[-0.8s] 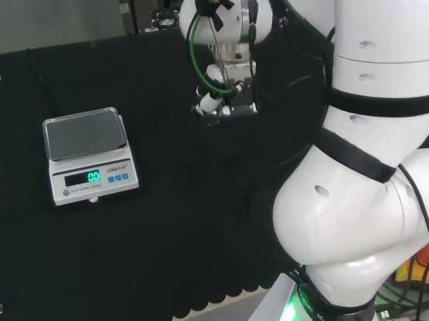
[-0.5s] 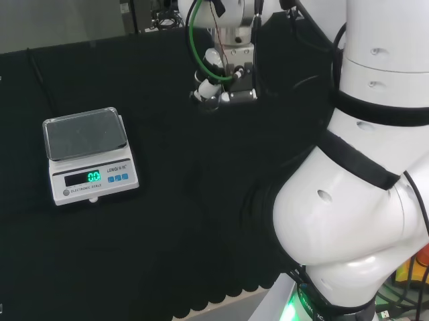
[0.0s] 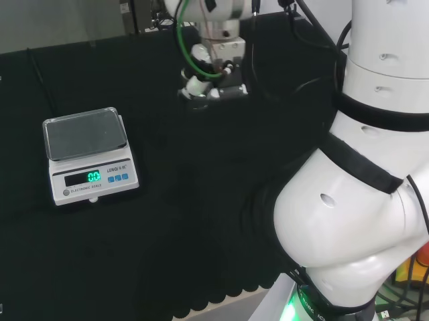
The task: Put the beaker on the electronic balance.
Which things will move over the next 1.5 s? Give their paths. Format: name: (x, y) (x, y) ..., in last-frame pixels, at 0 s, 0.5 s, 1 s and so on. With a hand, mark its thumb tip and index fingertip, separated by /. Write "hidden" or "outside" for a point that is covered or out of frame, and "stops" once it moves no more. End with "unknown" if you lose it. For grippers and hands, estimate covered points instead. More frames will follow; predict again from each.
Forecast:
clear glass beaker: (197, 95) (131, 100) (95, 114) (89, 127)
robot hand: (182, 95)/(186, 74) (117, 104)/(116, 79) (82, 120)/(79, 94) (76, 133)/(73, 107)

